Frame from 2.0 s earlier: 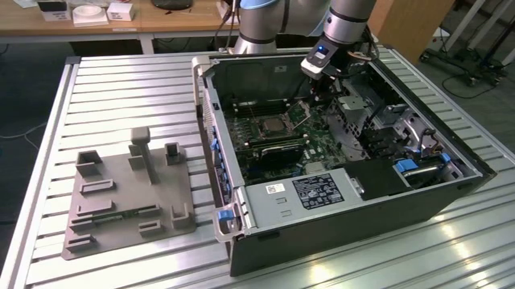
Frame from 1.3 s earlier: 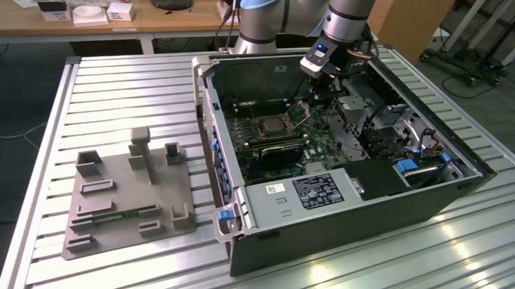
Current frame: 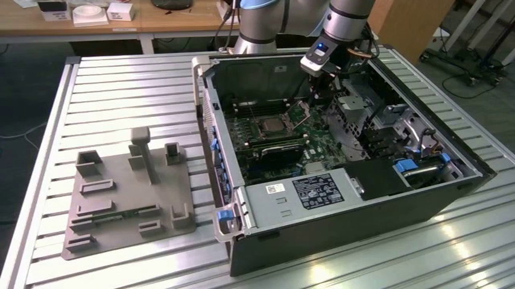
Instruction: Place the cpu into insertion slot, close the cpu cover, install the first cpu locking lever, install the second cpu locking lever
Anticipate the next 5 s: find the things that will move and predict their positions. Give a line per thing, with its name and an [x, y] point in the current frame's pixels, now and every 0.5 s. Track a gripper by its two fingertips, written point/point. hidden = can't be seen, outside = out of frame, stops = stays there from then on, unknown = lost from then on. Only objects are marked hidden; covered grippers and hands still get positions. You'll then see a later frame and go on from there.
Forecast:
gripper: [314, 105]/[313, 105] [314, 106]/[314, 106] [313, 108]/[313, 108] [311, 109]/[311, 109] [309, 110]/[309, 110] [306, 110]/[306, 110] [303, 110]/[303, 110] [301, 111]/[301, 111] [299, 111]/[299, 111] stops

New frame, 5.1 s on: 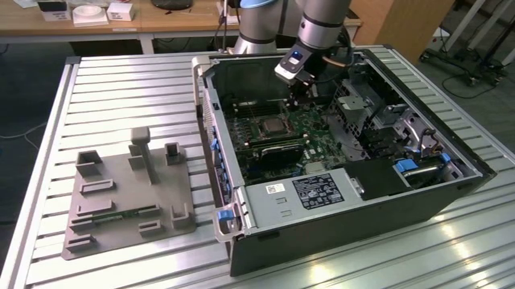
gripper: [294, 112]/[294, 112] [293, 112]/[293, 112] [293, 112]/[293, 112] [293, 112]/[293, 112] [292, 112]/[292, 112] [288, 113]/[288, 113] [284, 115]/[284, 115] [282, 116]/[282, 116] stops

